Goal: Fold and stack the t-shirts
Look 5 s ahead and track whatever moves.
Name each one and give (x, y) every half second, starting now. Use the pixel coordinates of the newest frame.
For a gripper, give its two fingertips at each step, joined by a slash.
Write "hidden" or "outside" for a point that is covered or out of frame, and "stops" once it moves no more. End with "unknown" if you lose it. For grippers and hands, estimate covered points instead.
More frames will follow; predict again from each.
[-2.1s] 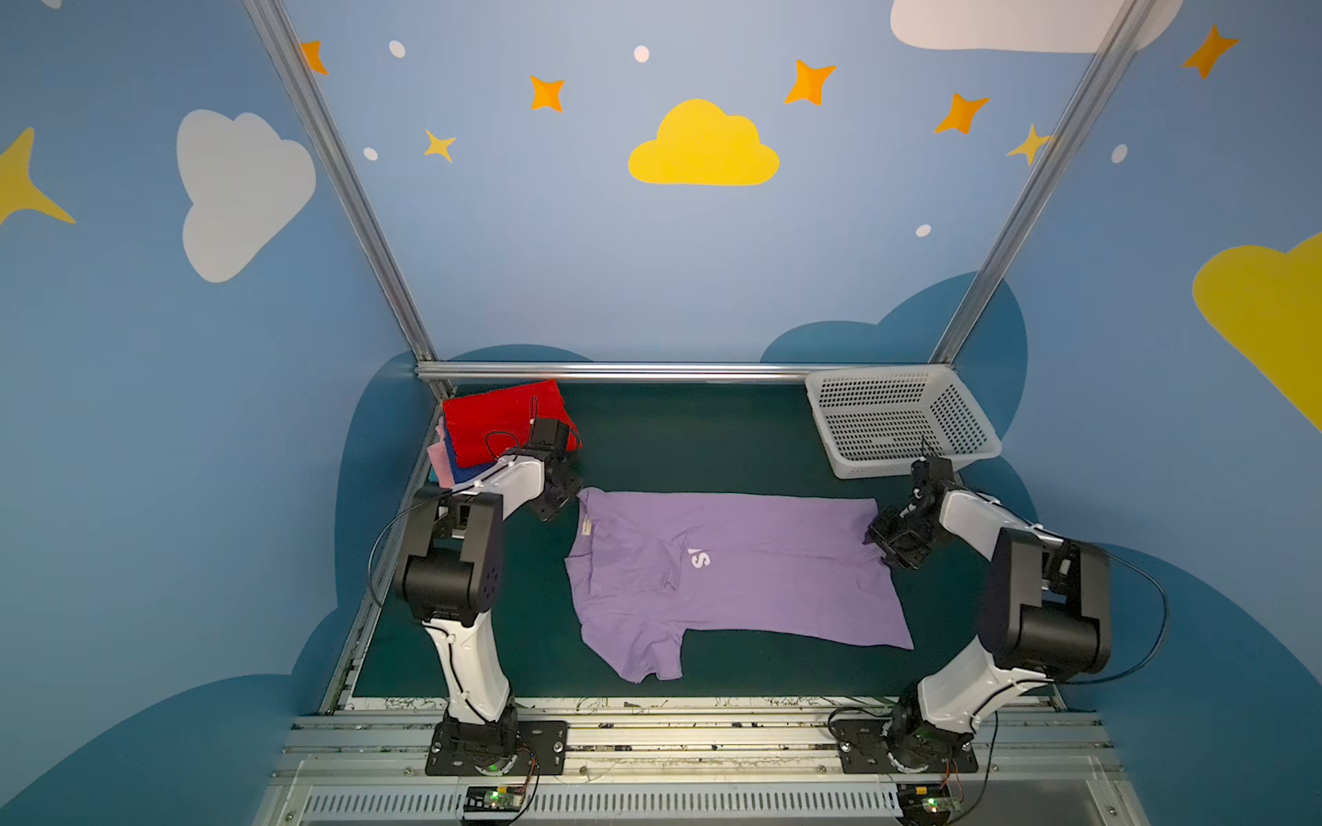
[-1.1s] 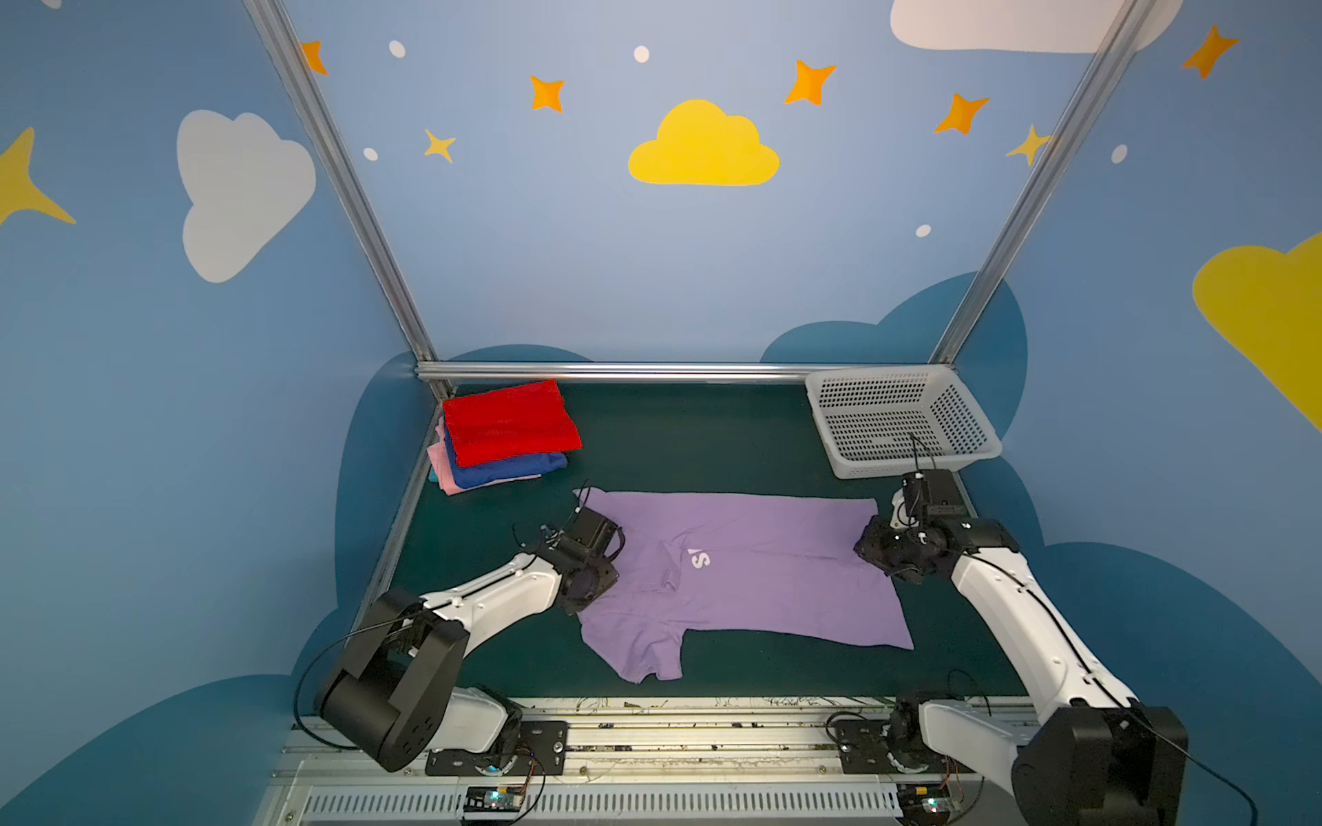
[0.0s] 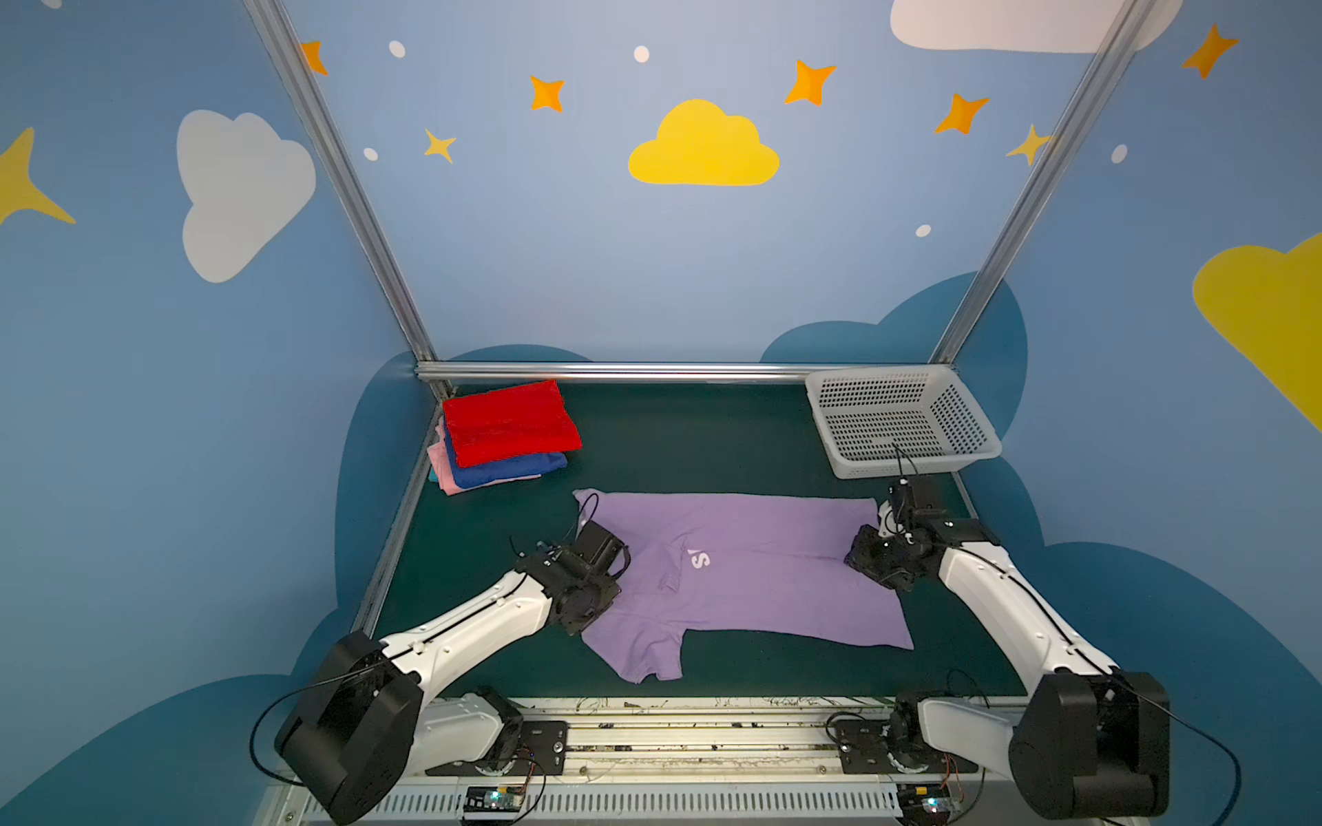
purple t-shirt: (727, 572) (727, 572) (727, 572) (727, 572) (727, 572) (727, 572) (727, 571) (727, 556) (729, 550) stops
left gripper: (570, 632)/(611, 605) (570, 654)/(615, 623) (566, 676)/(612, 641) (572, 682)/(611, 652) (584, 653)/(609, 631) (578, 648)/(609, 617) (583, 637)/(609, 611) (592, 602)/(607, 587) (599, 577)/(612, 564) (608, 551)/(620, 540) (583, 550)/(620, 528)
right gripper: (845, 560)/(884, 584) (846, 571)/(887, 597) (859, 592)/(902, 628) (872, 615)/(908, 648) (877, 607)/(907, 636) (868, 598)/(905, 638) (865, 611)/(888, 638) (871, 583)/(883, 596) (867, 562)/(877, 574) (869, 548)/(878, 559) (868, 540)/(888, 560)

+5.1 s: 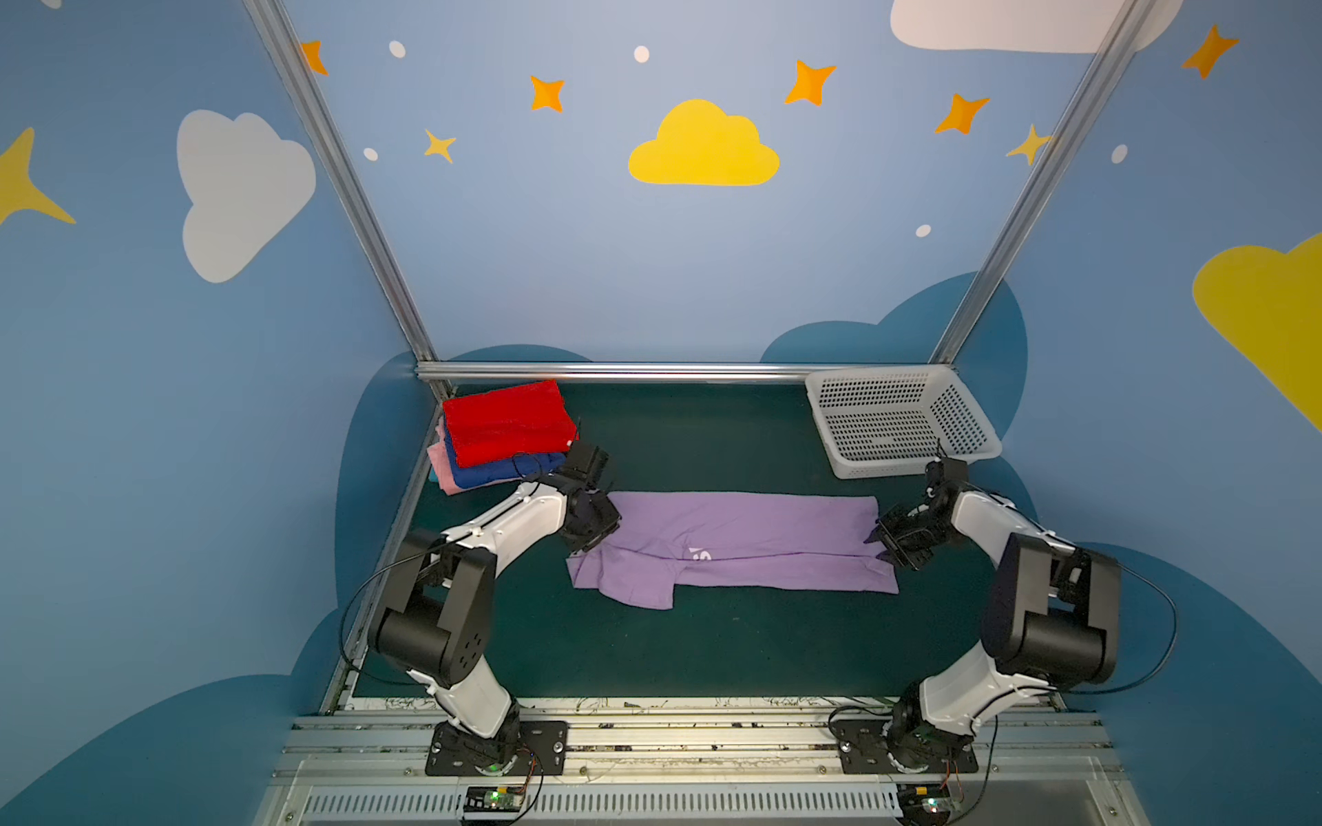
left gripper: (576, 551)/(620, 527) (587, 582)/(632, 557) (597, 612)/(645, 587) (611, 621)/(655, 600) (637, 586)/(651, 576) (640, 521)/(657, 512) (616, 513)/(658, 497) (605, 570)/(650, 555) (584, 569)/(630, 549) (570, 570)/(616, 548) (578, 580)/(623, 561)
right gripper: (867, 539)/(890, 562) (851, 541)/(879, 565) (834, 544)/(868, 568) (824, 545)/(861, 570) (824, 547)/(862, 570) (829, 547)/(864, 572) (835, 550)/(869, 572) (848, 556)/(879, 579) (860, 533)/(889, 557) (869, 526)/(897, 551) (868, 574)/(897, 598)

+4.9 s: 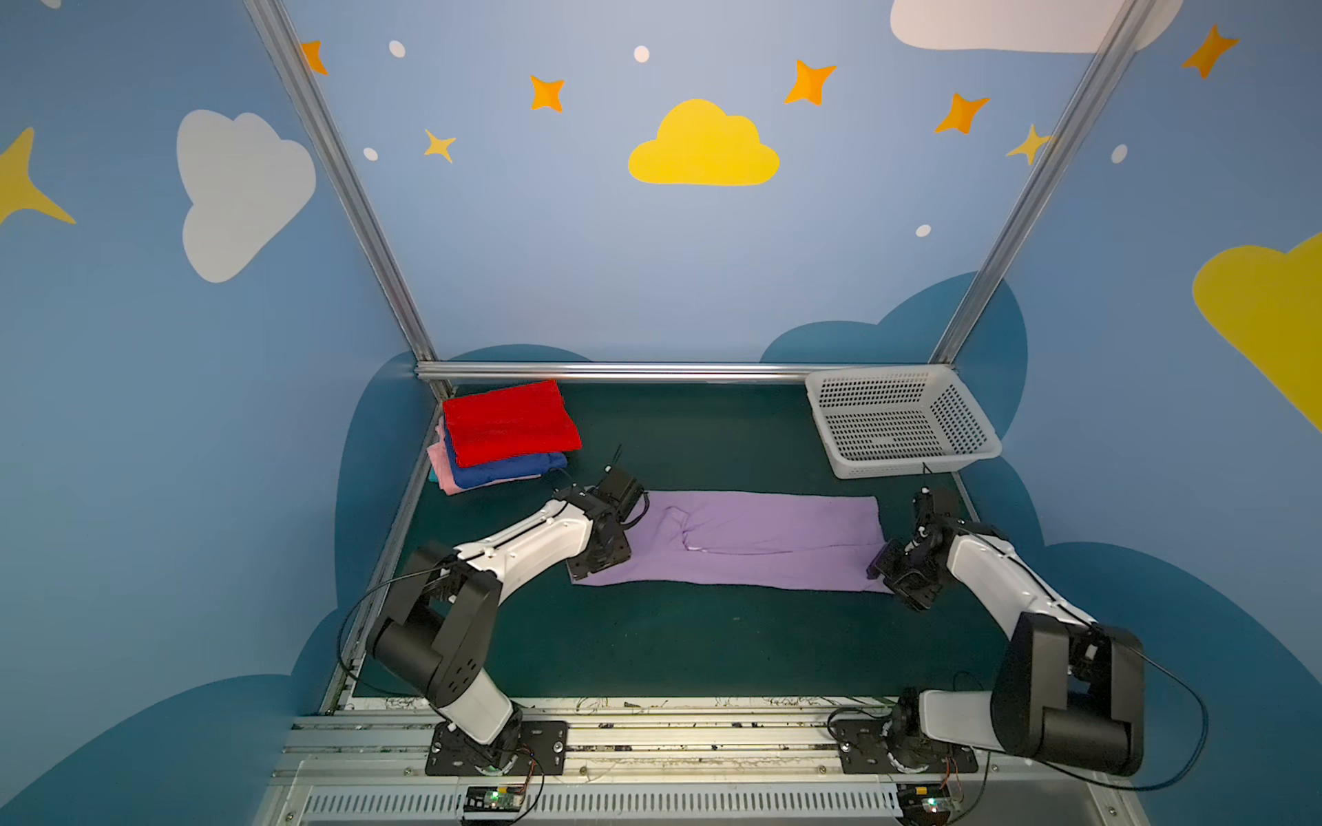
purple t-shirt: (731, 539) (731, 539) (735, 535) (743, 525) (748, 522) (748, 522) (754, 525) (738, 529) (696, 529) (678, 529) (678, 529)
left gripper: (576, 580)/(626, 560) (585, 580)/(611, 568) (591, 541)/(611, 533) (619, 473)/(639, 466) (628, 440)/(665, 430) (644, 423)/(688, 409) (671, 477)/(700, 467) (668, 455)/(696, 442) (659, 434)/(687, 417) (658, 399)/(689, 374) (603, 448)/(631, 421)
right gripper: (867, 572)/(901, 599) (870, 580)/(884, 593) (867, 601)/(882, 615) (823, 629)/(838, 643) (754, 609)/(791, 624) (822, 572)/(851, 595) (812, 586)/(847, 603) (772, 607)/(810, 614) (691, 616)/(724, 616) (682, 630)/(713, 633) (715, 599)/(736, 619)

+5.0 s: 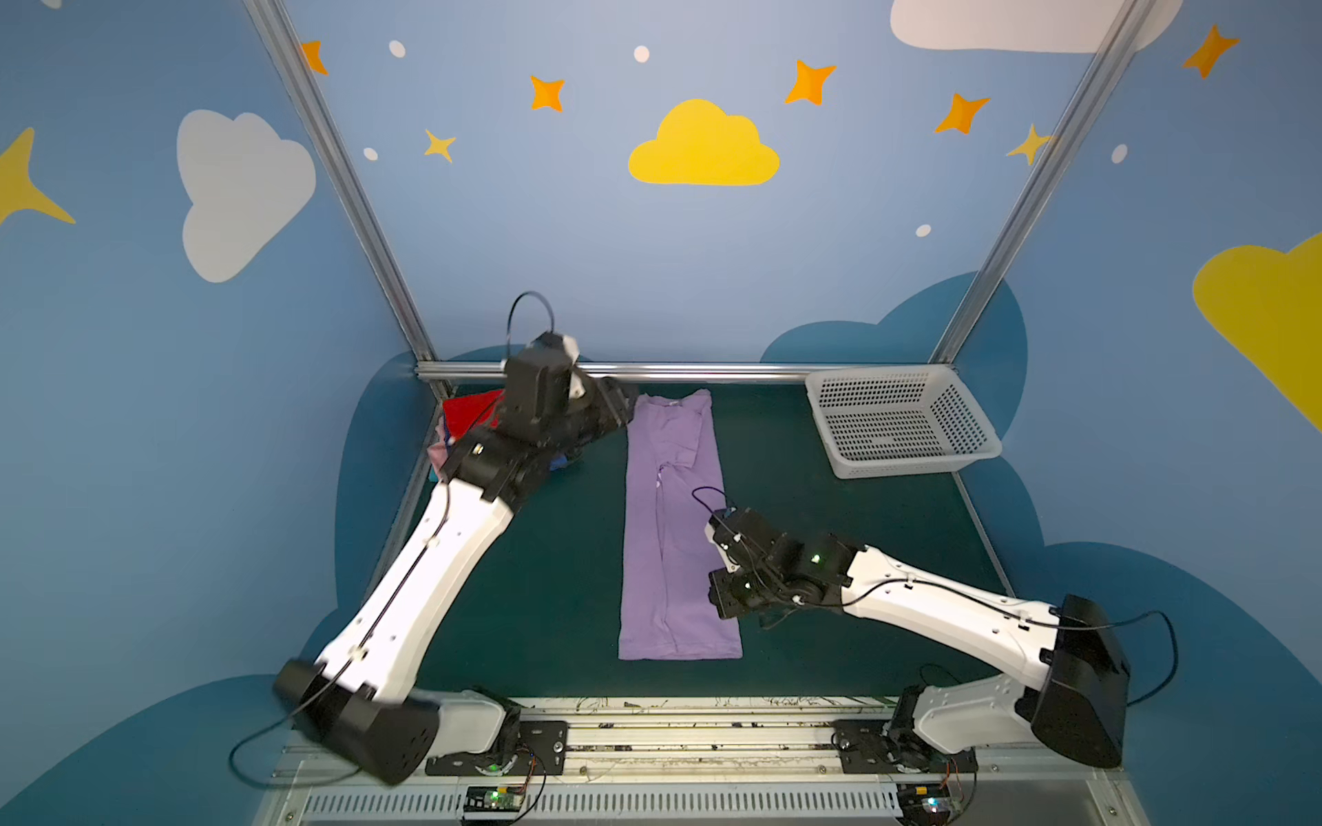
purple t-shirt: (678, 529) (678, 529) (678, 529) (678, 529) (676, 525) (678, 507) (679, 491) (679, 478) stops
left gripper: (605, 434)/(632, 407) (574, 640)/(609, 609) (586, 667)/(618, 637) (607, 666)/(625, 648) (620, 646)/(629, 636) (632, 603)/(642, 593) (631, 541)/(640, 532) (633, 495)/(641, 487) (626, 491)/(636, 483) (629, 485)/(640, 477) (633, 479)/(643, 471)
right gripper: (713, 597)/(733, 617) (752, 626)/(773, 640) (733, 639)/(755, 652) (728, 646)/(743, 655) (728, 627)/(738, 635) (722, 562)/(732, 571) (727, 515)/(735, 522) (723, 481)/(732, 488) (715, 473)/(723, 479) (716, 464)/(724, 470) (716, 455)/(725, 461)

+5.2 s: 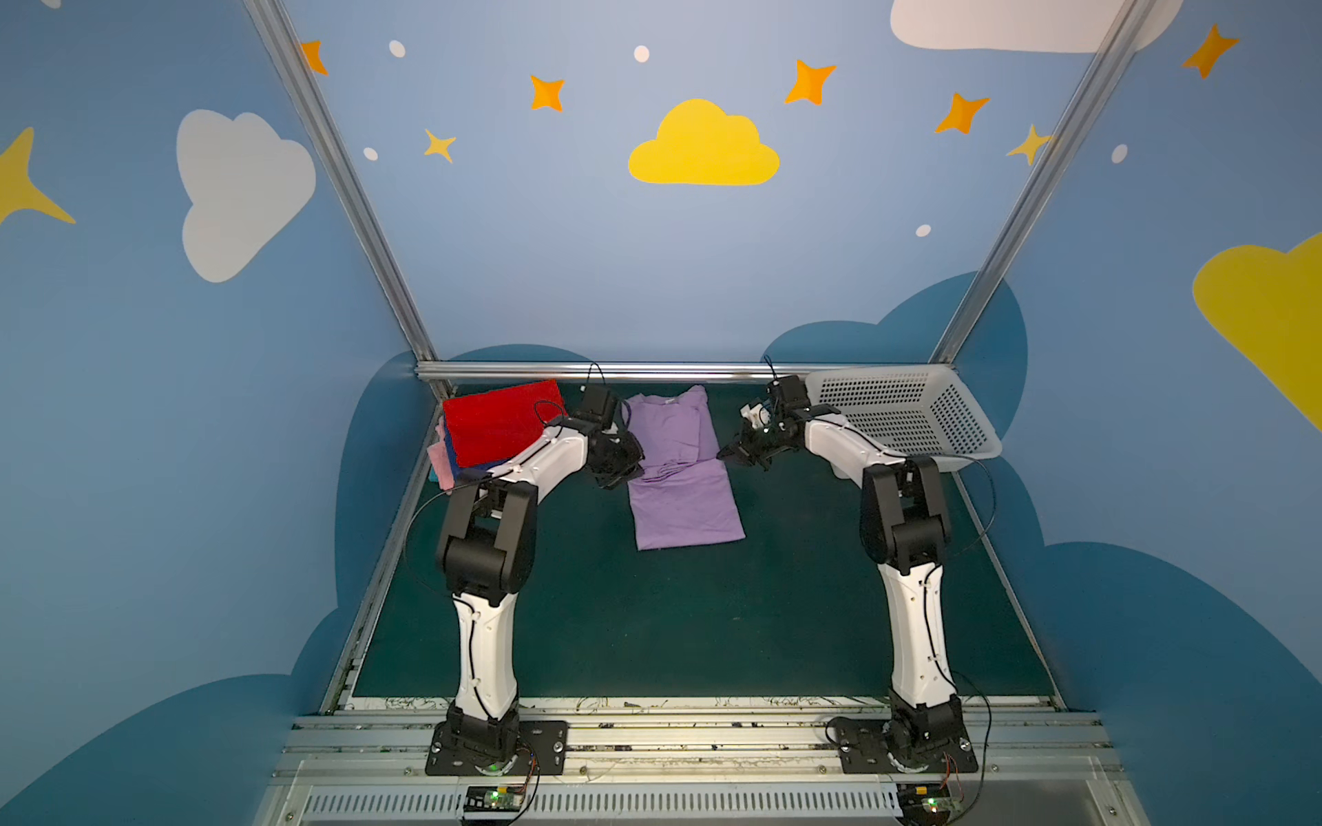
purple t-shirt: (680, 471) (680, 471) (680, 471) (680, 471) (680, 471) (679, 476) (680, 513) (696, 543) (696, 523) (699, 517) (700, 510)
left gripper: (634, 477)/(644, 469) (640, 481)/(662, 473) (629, 464)/(652, 452) (623, 498)/(646, 482) (636, 558)/(660, 541) (644, 559)/(656, 549) (640, 599)/(652, 591) (637, 609)/(647, 598) (641, 558)/(650, 548) (650, 519)/(660, 509) (656, 495)/(665, 486)
right gripper: (717, 452)/(725, 458) (690, 470)/(711, 476) (701, 457)/(724, 464) (734, 477)/(757, 487) (737, 532)/(757, 544) (736, 536)/(747, 542) (744, 578)/(754, 585) (760, 609)/(768, 617) (757, 546)/(765, 554) (753, 495)/(761, 504) (747, 476)/(756, 482)

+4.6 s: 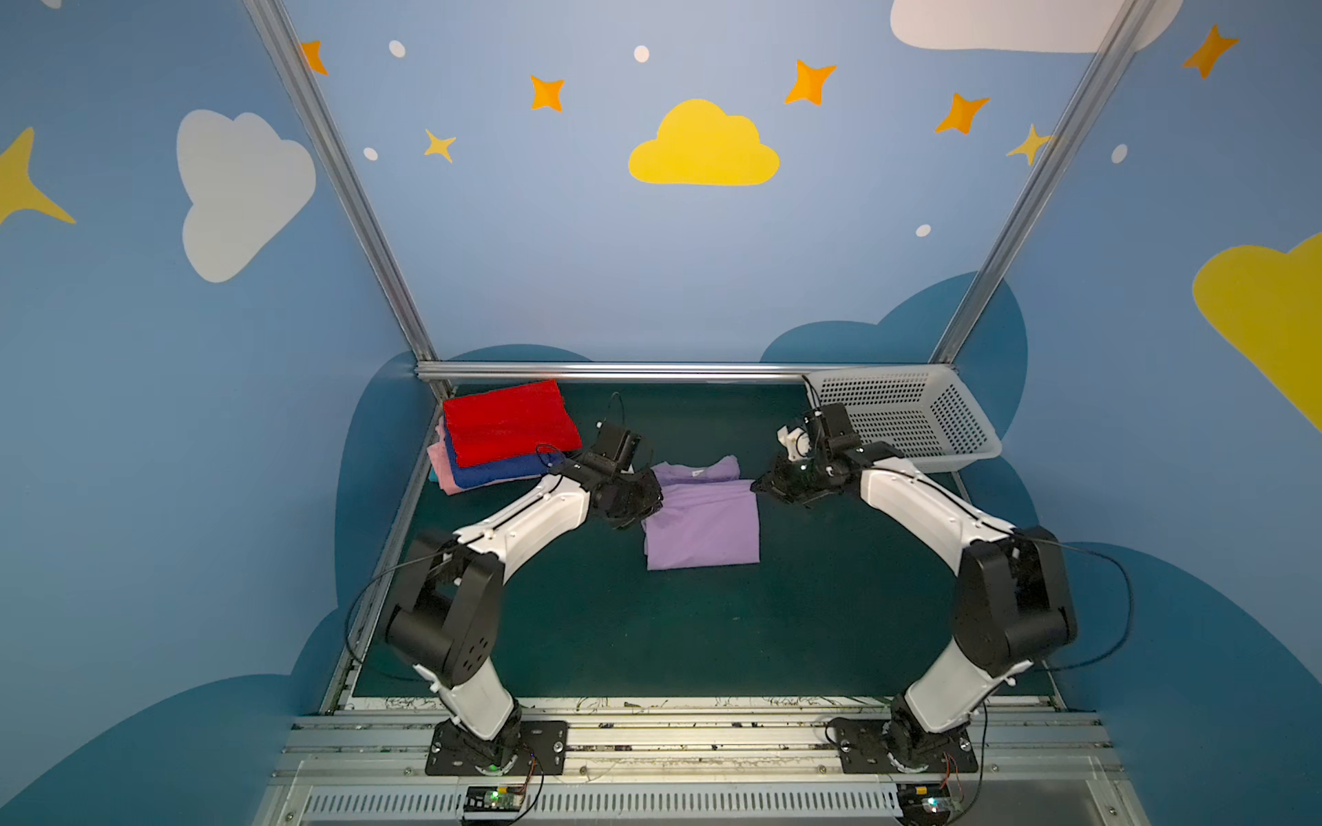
purple t-shirt: (700, 516) (700, 508) (702, 504) (702, 504) (701, 504) (700, 504) (703, 486) (711, 475) (718, 478) (725, 487) (727, 488)
left gripper: (653, 510)/(663, 500) (657, 489)/(665, 481) (630, 471)/(661, 450) (630, 483)/(665, 460) (638, 478)/(661, 461) (645, 472)/(658, 462) (656, 453)/(665, 446) (664, 453)/(674, 445) (671, 464)/(681, 456) stops
right gripper: (752, 483)/(760, 491) (746, 473)/(754, 479) (737, 450)/(764, 465) (748, 450)/(777, 467) (746, 456)/(765, 468) (744, 461)/(754, 469) (750, 441)/(759, 447) (761, 434)/(769, 441) (773, 447)/(782, 455) (782, 457)/(790, 465) (779, 446)/(788, 453)

